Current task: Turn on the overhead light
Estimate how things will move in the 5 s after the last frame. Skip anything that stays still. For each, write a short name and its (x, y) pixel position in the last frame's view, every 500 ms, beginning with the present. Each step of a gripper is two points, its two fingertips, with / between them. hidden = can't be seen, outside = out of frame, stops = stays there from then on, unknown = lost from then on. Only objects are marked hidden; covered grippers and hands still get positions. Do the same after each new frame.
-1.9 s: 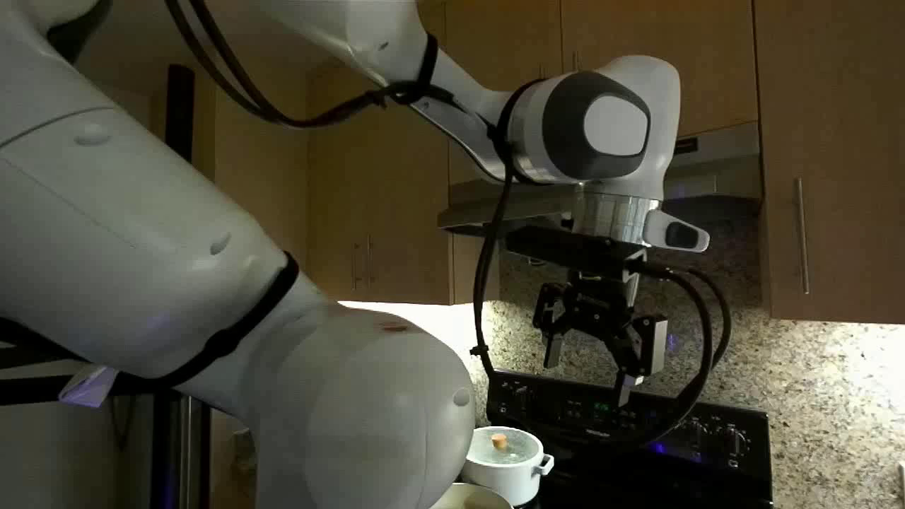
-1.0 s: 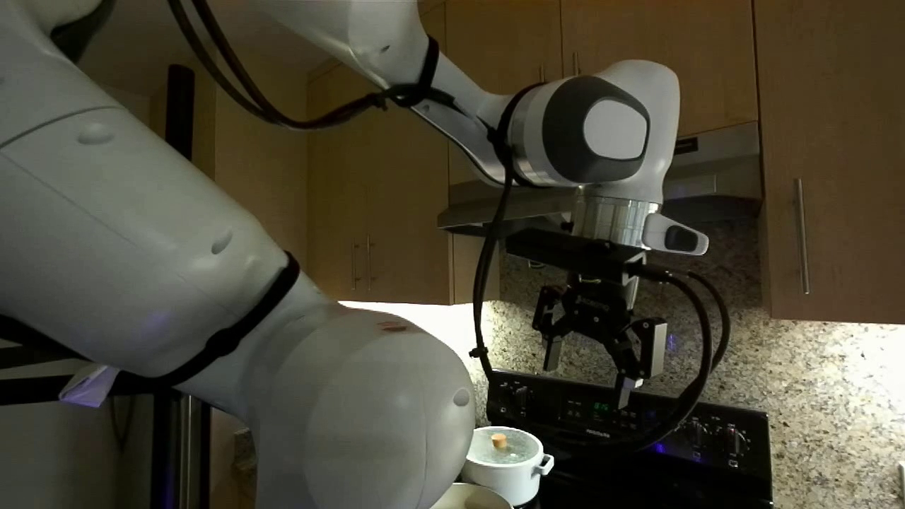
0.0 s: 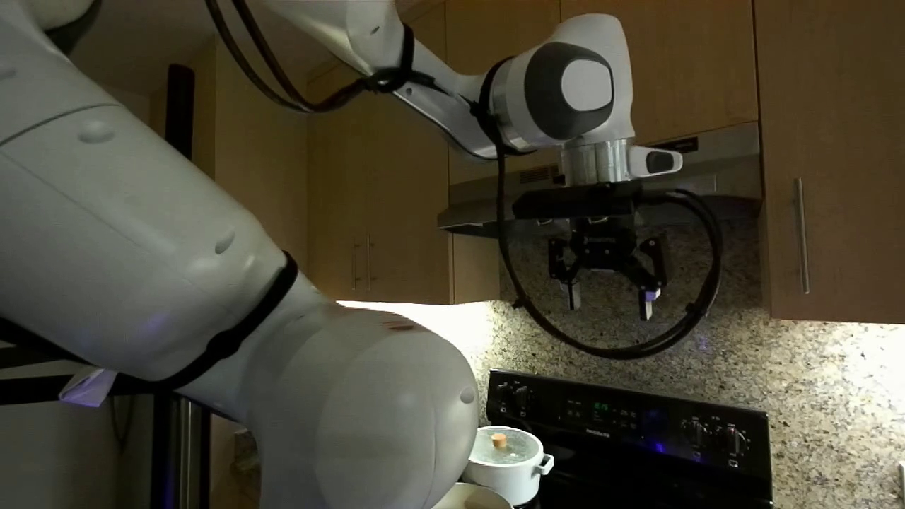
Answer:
gripper: (644, 320)/(580, 311) (651, 265)/(590, 268) (654, 249)/(593, 254) (647, 190)/(594, 204) (641, 148)/(593, 165) (636, 143)/(589, 160) (631, 143)/(586, 158) (622, 152)/(581, 156) (633, 130)/(591, 129) (638, 139)/(597, 133) (654, 146)/(612, 142)

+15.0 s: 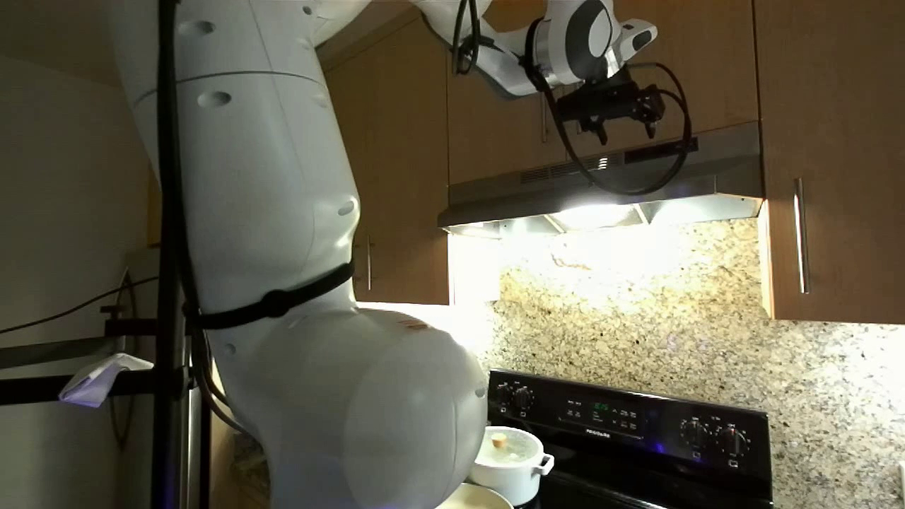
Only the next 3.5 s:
gripper: (652, 136)/(608, 141) (642, 154)/(597, 158) (642, 170)/(598, 171) (636, 211)/(592, 209) (621, 263)/(579, 254) (634, 317)/(592, 301) (607, 341)/(562, 324) (597, 344)/(548, 329)

